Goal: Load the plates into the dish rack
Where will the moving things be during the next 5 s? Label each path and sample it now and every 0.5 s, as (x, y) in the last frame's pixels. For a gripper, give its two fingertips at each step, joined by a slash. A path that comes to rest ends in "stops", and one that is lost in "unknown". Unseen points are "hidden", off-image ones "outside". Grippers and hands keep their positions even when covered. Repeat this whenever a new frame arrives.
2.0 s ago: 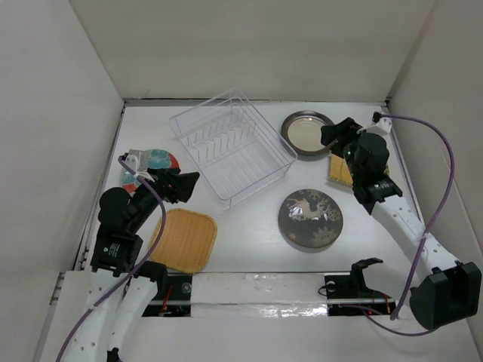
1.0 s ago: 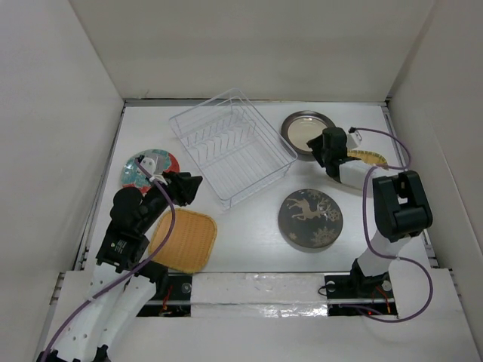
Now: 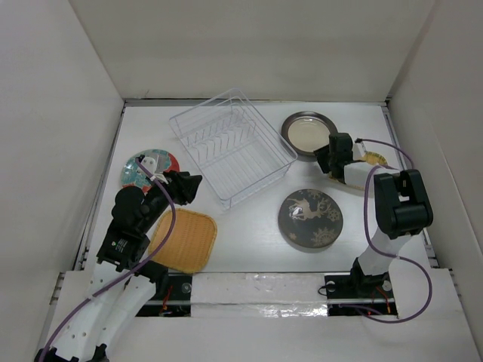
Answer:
cream plate with dark rim: (309, 134) (307, 129) (311, 127) (292, 77) (270, 73) (246, 98) (237, 115) stops
yellow woven scoop-shaped plate: (358, 169) (358, 169) (358, 169) (358, 169) (358, 169) (358, 169) (358, 169) (358, 169) (358, 169) (358, 168) (344, 138)
robot's left gripper: (190, 172)/(201, 175) (188, 171)/(199, 174) (183, 170)/(194, 172) (185, 170)/(197, 172) (184, 170)/(196, 171) (183, 170)/(195, 171) (183, 170)/(195, 172) (183, 170)/(194, 172) stops
robot's right gripper: (316, 152)/(320, 161) (311, 145)/(314, 152) (323, 140)/(323, 140) (338, 97)/(338, 97) (269, 74)/(269, 74) (263, 96)/(263, 96) (251, 113)/(252, 113) (282, 106)/(284, 106) (355, 183)/(366, 198) (360, 183)/(363, 198) (370, 170)/(370, 170)

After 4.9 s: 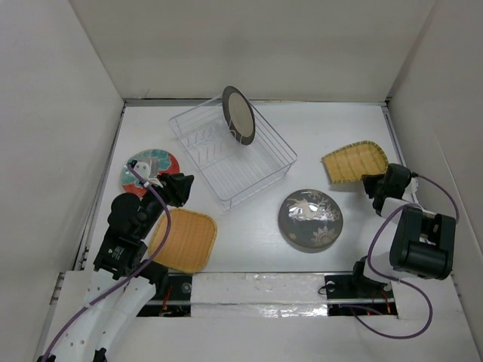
yellow woven scoop-shaped plate: (355, 162) (301, 42) (232, 80) (227, 81) (227, 92) (230, 111) (232, 119) stops
grey reindeer plate: (310, 219) (310, 219) (310, 219) (310, 219) (310, 219) (310, 219) (310, 219) (310, 219) (310, 219) (312, 215) (319, 185)
robot's right gripper: (365, 176)/(365, 176) (330, 42)/(331, 42) (249, 88)/(249, 88) (242, 82)/(243, 82) (241, 102)/(242, 102) (243, 125)/(243, 125) (236, 128)/(255, 130) (310, 145)/(310, 145) (317, 194)/(327, 203) (307, 181)/(315, 190) (327, 151)/(335, 163)

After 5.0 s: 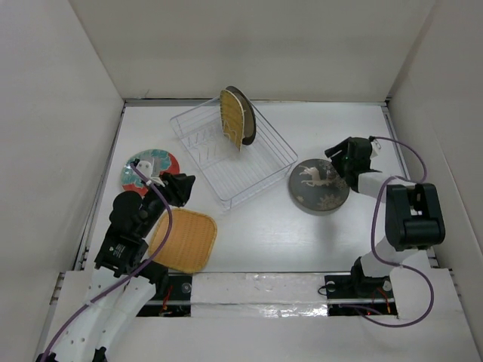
grey reindeer plate: (319, 185) (319, 185) (317, 176) (314, 144) (269, 108) (225, 91) (218, 112) hidden (219, 126) stops
robot's left gripper: (186, 174)/(194, 175) (185, 174)/(193, 176) (185, 174)/(193, 176) (187, 174)/(194, 175) (185, 173)/(193, 174) (183, 172)/(191, 173) (182, 172)/(190, 173) (182, 172)/(190, 173) (182, 172)/(190, 173) (182, 172)/(184, 172) (179, 172)/(183, 173)
robot's right gripper: (327, 151)/(335, 163) (349, 187)/(356, 200) (342, 188)/(342, 188) (367, 175)/(367, 175) (293, 98)/(293, 98) (243, 77)/(243, 77) (228, 93)/(228, 93) (222, 109)/(222, 109) (217, 117)/(237, 111) (228, 194)/(228, 194) (211, 239)/(222, 239)

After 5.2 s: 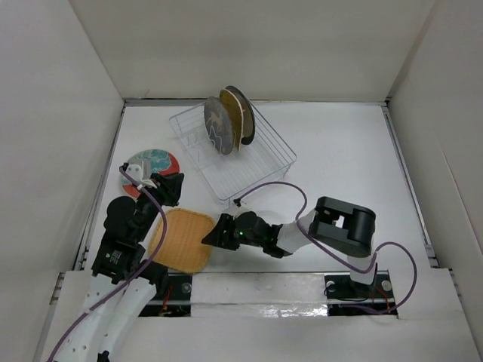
orange square wicker plate: (183, 240) (192, 236) (211, 187) (218, 114) (209, 112) (206, 124) (205, 134) stops
robot's left gripper: (178, 172)/(182, 173) (177, 172)/(181, 173) (168, 172)/(172, 173) (170, 171)/(174, 172) (172, 171)/(177, 171) (172, 171)/(177, 171) (175, 170)/(182, 169) (170, 169)/(173, 167) (133, 199)/(139, 179) (139, 205)/(142, 189) (145, 191)/(145, 188)
robot's right gripper: (203, 241)/(211, 244) (209, 246)/(210, 247) (228, 201)/(230, 201) (227, 113)/(229, 113) (219, 115)/(221, 115) (215, 140)/(217, 140) (210, 146)/(226, 143) (230, 143)/(230, 143) (237, 188)/(250, 180) (236, 194)/(248, 186) (245, 190)/(253, 186)

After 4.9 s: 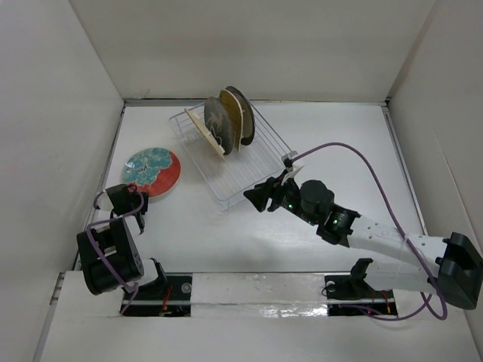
orange square wicker plate: (205, 134) (205, 134) (205, 134) (210, 131) (210, 131) (210, 131) (211, 131) (215, 131) stops
red and teal floral plate: (152, 173) (153, 170) (152, 163) (196, 155) (201, 159) (198, 152) (202, 110) (200, 126) hidden hidden (203, 133)
robot's left gripper: (145, 194)/(145, 191) (140, 195)/(140, 193) (138, 182)/(139, 180) (167, 167)/(169, 166) (171, 167)/(173, 166) (153, 168)/(171, 163) (148, 177)/(167, 173) (150, 178)/(169, 175) stops
robot's right gripper: (243, 192)/(253, 187) (252, 184)/(252, 184) (216, 176)/(231, 166) (219, 144)/(237, 138) (221, 151)/(221, 151) (212, 145)/(212, 145) (219, 103)/(220, 102) (210, 123)/(211, 123) (203, 130)/(210, 127) (199, 121)/(227, 111) (268, 154)/(294, 149)

